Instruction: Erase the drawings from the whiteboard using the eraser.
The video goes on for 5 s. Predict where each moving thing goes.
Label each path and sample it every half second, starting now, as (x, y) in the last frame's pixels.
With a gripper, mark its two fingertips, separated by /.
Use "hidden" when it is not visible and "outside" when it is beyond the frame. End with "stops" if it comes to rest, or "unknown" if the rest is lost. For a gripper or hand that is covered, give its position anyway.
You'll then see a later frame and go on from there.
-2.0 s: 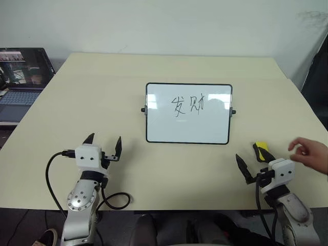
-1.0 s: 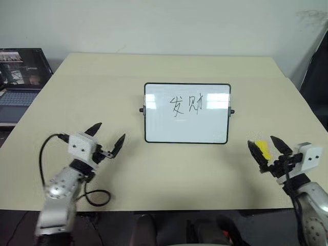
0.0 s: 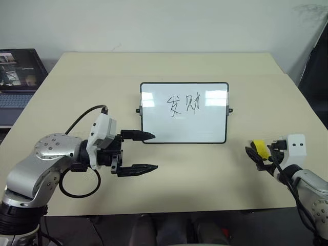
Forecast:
yellow and black eraser: (260, 151) (260, 151) (260, 151) (260, 150) (254, 144) (230, 120) (202, 101) (182, 89) (175, 90) (169, 105) (166, 104)
left gripper: (155, 137)/(158, 167) (164, 144)/(164, 176) (167, 145)/(167, 177) (167, 144)/(168, 175) (162, 139)/(165, 168) (137, 123)/(149, 144) (117, 110)/(135, 127) (120, 110)/(136, 129) (122, 110)/(137, 129) stops
right gripper: (245, 147)/(265, 143) (245, 147)/(266, 143) (247, 147)/(267, 142) (250, 146)/(266, 142) (247, 140)/(259, 137) (220, 115)/(233, 112) (190, 97)/(203, 92) (174, 88)/(185, 81) (168, 91)/(179, 84) (163, 107)/(172, 99) (159, 106)/(169, 98)

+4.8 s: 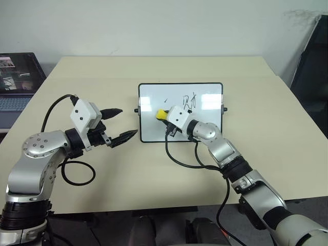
yellow and black eraser: (166, 117) (168, 85) (163, 99) (162, 103) (183, 100) (212, 112) (222, 118) (220, 104) (210, 90) (197, 95) (193, 95)
left gripper: (123, 111)/(138, 130) (122, 109)/(137, 127) (125, 109)/(140, 128) (125, 109)/(140, 128) (125, 109)/(141, 127) (131, 107)/(146, 125) (137, 108)/(151, 127) (142, 107)/(155, 126) (144, 106)/(157, 127) (142, 108)/(156, 128) (140, 108)/(154, 128)
right gripper: (159, 119)/(167, 111) (159, 86)/(171, 78) (156, 101)/(166, 93) (154, 105)/(164, 96) (173, 99)/(185, 92) (202, 108)/(215, 104) (212, 114)/(225, 109) (211, 101)/(223, 96) (202, 89)/(214, 84) (190, 95)/(201, 89) (185, 94)/(196, 88)

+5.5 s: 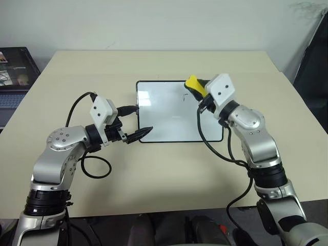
yellow and black eraser: (196, 88) (187, 97) (176, 112) (191, 118) (227, 131) (247, 142) (252, 143) (256, 144) stops
left gripper: (139, 108)/(153, 127) (140, 109)/(154, 129) (141, 111)/(155, 130) (144, 113)/(158, 133) (151, 118)/(163, 139) (164, 125)/(174, 150) (172, 130)/(180, 156) (180, 134)/(186, 163) (155, 126)/(170, 145) (100, 133)/(125, 137) (77, 141)/(106, 140)
right gripper: (186, 86)/(198, 79) (177, 97)/(188, 90) (167, 112)/(177, 104) (181, 117)/(191, 110) (215, 127)/(228, 123) (236, 138)/(250, 135) (242, 138)/(256, 135) (247, 139)/(261, 136) (242, 140)/(263, 136) (228, 148)/(251, 142) (221, 154)/(243, 146)

